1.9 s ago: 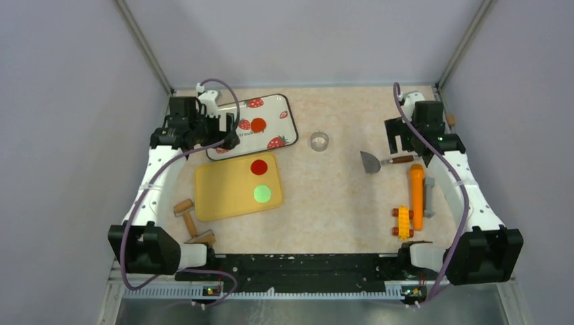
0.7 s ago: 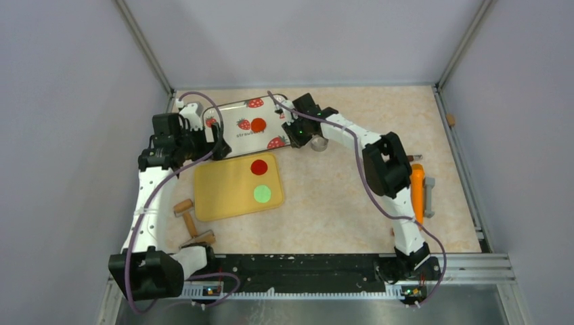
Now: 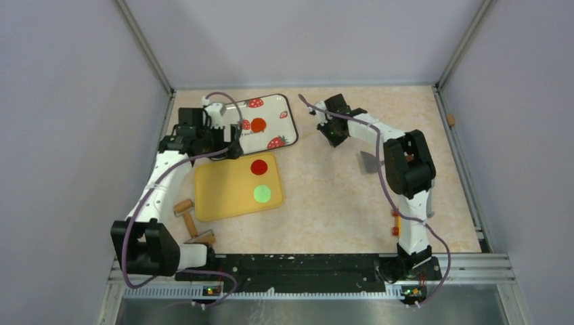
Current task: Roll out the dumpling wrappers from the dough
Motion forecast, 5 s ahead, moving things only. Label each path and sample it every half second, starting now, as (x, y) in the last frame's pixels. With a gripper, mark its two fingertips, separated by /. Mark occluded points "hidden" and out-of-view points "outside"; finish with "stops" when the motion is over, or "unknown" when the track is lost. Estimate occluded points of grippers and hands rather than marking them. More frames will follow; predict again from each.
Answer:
strawberry-patterned white tray: (251, 127) (251, 127) (251, 127) (259, 127) (283, 132) (305, 147) (318, 166) (321, 179) (322, 185) stops
orange dough piece: (258, 125) (258, 125) (258, 125) (267, 126) hidden hidden hidden (320, 186) (319, 192) stops
red dough disc: (259, 167) (259, 167) (259, 167) (260, 169) (261, 173) hidden hidden hidden (261, 180) stops
green dough disc: (262, 194) (262, 194) (262, 194) (262, 195) (261, 201) (260, 206) stops
metal ring cutter: hidden (342, 129) (342, 129) (342, 129) (355, 134) (365, 138) stops
robot's left gripper: (220, 151)/(243, 152) (266, 118)/(286, 121) (288, 125)/(305, 127) (300, 142)/(307, 143) (310, 171)/(310, 171) (303, 187)/(303, 187) (300, 209)/(300, 209) (291, 227)/(293, 231) (277, 175)/(290, 188) (161, 203)/(181, 191) (165, 220)/(176, 209)
robot's right gripper: (332, 144)/(334, 142) (358, 134)/(360, 133) (370, 124)/(374, 122) (371, 135)/(375, 133) (371, 136)/(376, 133) (371, 135)/(376, 133) (370, 135)/(374, 133) (363, 143)/(368, 141) (370, 152)/(394, 148) (369, 147)/(393, 143) (367, 138)/(389, 133)

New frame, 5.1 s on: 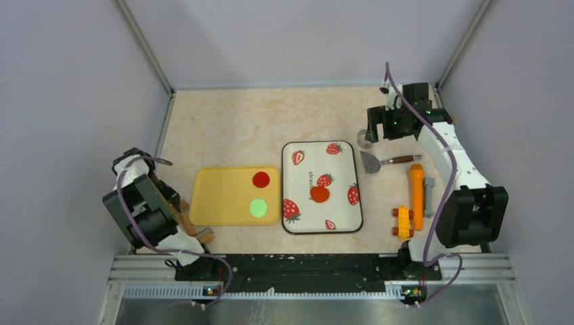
wooden double-ended roller: (190, 224) (190, 224) (183, 216) (175, 207) (172, 203) (182, 197) (242, 165) (284, 173) (306, 168) (313, 165) (321, 167)
robot's left gripper: (168, 221)/(179, 212) (173, 221)/(182, 214) (170, 219)/(182, 212) (167, 205)/(179, 198) (166, 203)/(176, 198) (164, 200)/(169, 198) (245, 155)/(249, 157) (298, 170)/(299, 175) (316, 160)/(317, 166) (319, 157)/(321, 162) (309, 147)/(314, 162)
robot's right gripper: (367, 138)/(389, 133) (369, 138)/(391, 134) (369, 137)/(391, 132) (369, 137)/(391, 132) (369, 137)/(391, 133) (367, 136)/(389, 131) (357, 124)/(375, 120) (325, 140)/(338, 140) (316, 153)/(327, 154) (318, 154)/(322, 155) (335, 155)/(339, 156)

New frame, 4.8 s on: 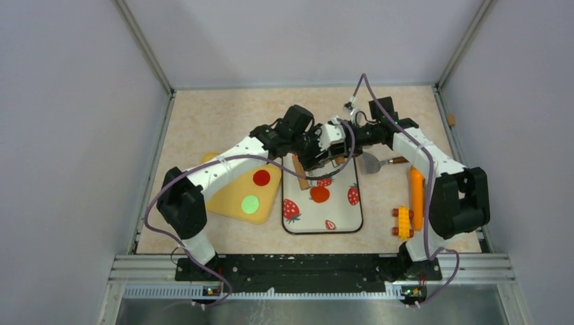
wooden double-ended roller: (318, 165) (325, 170) (330, 169) (335, 171) (338, 177) (340, 182) (341, 186) (337, 186) (329, 185) (327, 177) (339, 180)
robot's left gripper: (318, 150)/(323, 165) (323, 151)/(324, 170) (330, 163)/(329, 175) (334, 166)/(334, 171) (337, 174)/(338, 179) (339, 181)/(340, 185) (337, 184)/(339, 188) (332, 184)/(333, 188) (324, 187)/(325, 191) (323, 174)/(325, 178) (334, 181)/(335, 184)
robot's right gripper: (325, 156)/(329, 157) (338, 160)/(341, 162) (340, 160)/(342, 161) (344, 165)/(351, 168) (343, 169)/(347, 171) (346, 176)/(350, 178) (344, 179)/(349, 180) (338, 178)/(343, 179) (330, 181)/(335, 182) (328, 165)/(332, 166) (339, 174)/(344, 174)

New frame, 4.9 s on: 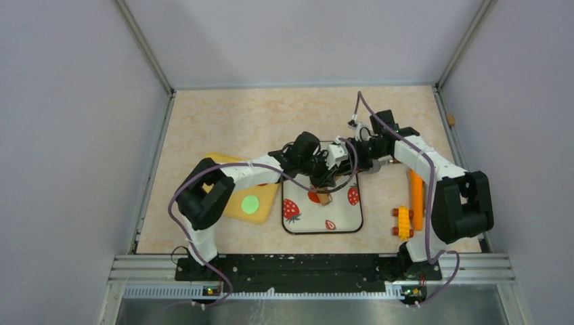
wooden double-ended roller: (337, 180) (349, 178) (361, 175) (348, 178) (335, 181) (326, 186) (325, 186) (325, 185) (325, 185) (335, 178) (335, 181)
robot's left gripper: (333, 180)/(335, 184) (345, 178)/(346, 182) (355, 173)/(356, 177) (336, 177)/(338, 181) (328, 181)/(330, 185) (321, 186)/(323, 190) (321, 178)/(323, 182) (328, 182)/(330, 185) (318, 186)/(320, 190) (336, 174)/(338, 178) (329, 182)/(331, 186)
robot's right gripper: (339, 173)/(344, 173) (348, 170)/(354, 171) (355, 165)/(361, 165) (338, 169)/(343, 168) (330, 173)/(334, 172) (322, 177)/(327, 176) (323, 168)/(327, 167) (331, 172)/(336, 172) (322, 177)/(326, 176) (339, 166)/(344, 165) (333, 174)/(337, 172)

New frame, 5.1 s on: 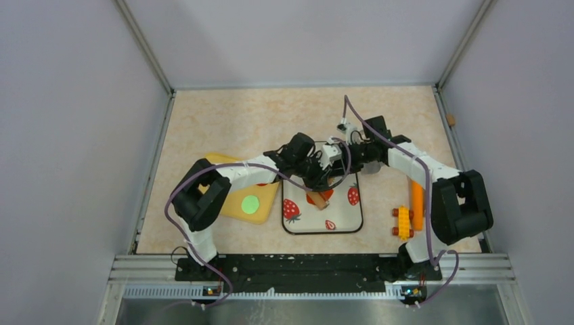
strawberry-patterned white tray: (322, 187) (322, 187) (322, 187) (322, 187) (322, 187) (322, 187) (329, 187) (336, 184) (336, 189) (336, 189) (325, 194)
orange dough piece: (319, 194) (319, 194) (319, 195) (319, 195) (319, 195) (319, 195) (327, 195) (334, 193) (334, 196) (334, 197) (323, 202)
wooden double-ended roller: (333, 183) (325, 180) (335, 174) (321, 182) (324, 168) (330, 172) (340, 174) (347, 171) (347, 174) (348, 178) (336, 184)
robot's left gripper: (326, 184)/(328, 188) (321, 182)/(323, 186) (331, 178)/(333, 181) (317, 185)/(319, 188) (320, 172)/(323, 175) (327, 180)/(329, 183) (340, 180)/(341, 184) (347, 174)/(349, 177) (344, 177)/(346, 180) (345, 183)/(347, 187) (332, 188)/(333, 192)
robot's right gripper: (330, 176)/(334, 175) (323, 172)/(327, 171) (333, 169)/(338, 168) (320, 175)/(324, 175) (322, 161)/(326, 160) (330, 170)/(335, 170) (342, 170)/(348, 169) (349, 164)/(354, 164) (345, 166)/(350, 166) (348, 173)/(352, 173) (335, 179)/(339, 178)

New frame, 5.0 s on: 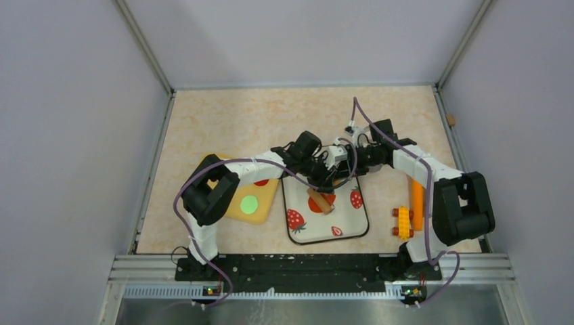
strawberry-patterned white tray: (325, 195) (323, 194) (322, 193) (321, 194) (321, 194) (321, 195) (319, 193) (316, 190) (313, 188) (311, 186) (309, 192)
orange dough piece: (322, 202) (320, 202) (318, 201) (318, 201) (318, 201) (318, 202) (316, 200) (313, 199) (310, 195) stops
wooden double-ended roller: (335, 184) (340, 177) (344, 171) (322, 179) (316, 183) (313, 188) (311, 183) (310, 178) (308, 173) (306, 168) (307, 156)
robot's left gripper: (331, 189)/(333, 192) (333, 176)/(334, 180) (296, 168)/(305, 181) (279, 154)/(289, 156) (277, 157)/(286, 158) (283, 161)/(283, 161) (285, 158)/(285, 158) (285, 155)/(285, 155) stops
robot's right gripper: (334, 179)/(339, 178) (335, 167)/(339, 166) (342, 167)/(346, 164) (322, 188)/(320, 180) (321, 192)/(318, 184) (321, 200)/(318, 193) (317, 195)/(314, 188) (312, 190)/(310, 183) (308, 186)/(307, 178) (305, 179)/(303, 172) (304, 166)/(303, 159)

